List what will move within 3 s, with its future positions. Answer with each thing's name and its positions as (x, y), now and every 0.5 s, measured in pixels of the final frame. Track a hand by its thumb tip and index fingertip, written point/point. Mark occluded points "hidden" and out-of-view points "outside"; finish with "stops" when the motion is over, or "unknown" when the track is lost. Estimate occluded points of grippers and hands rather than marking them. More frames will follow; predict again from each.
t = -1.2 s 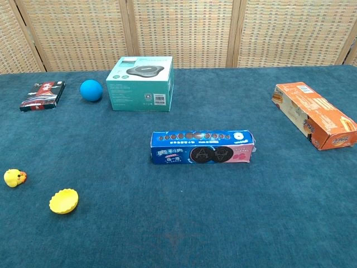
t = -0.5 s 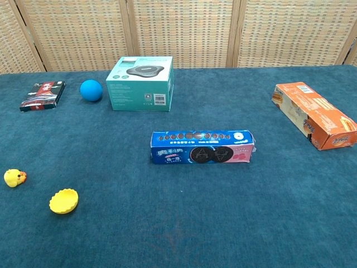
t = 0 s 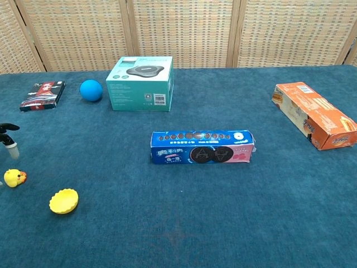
yellow toy duck: (15, 178) (15, 177) (20, 175) (44, 173) (59, 190) (61, 199) (58, 201)
left robot hand: (2, 183)/(16, 157) (7, 186)/(18, 166) (15, 183)/(22, 167) (38, 184)/(47, 165) (51, 199)/(64, 179) (52, 208)/(79, 165) (16, 170)/(46, 95)

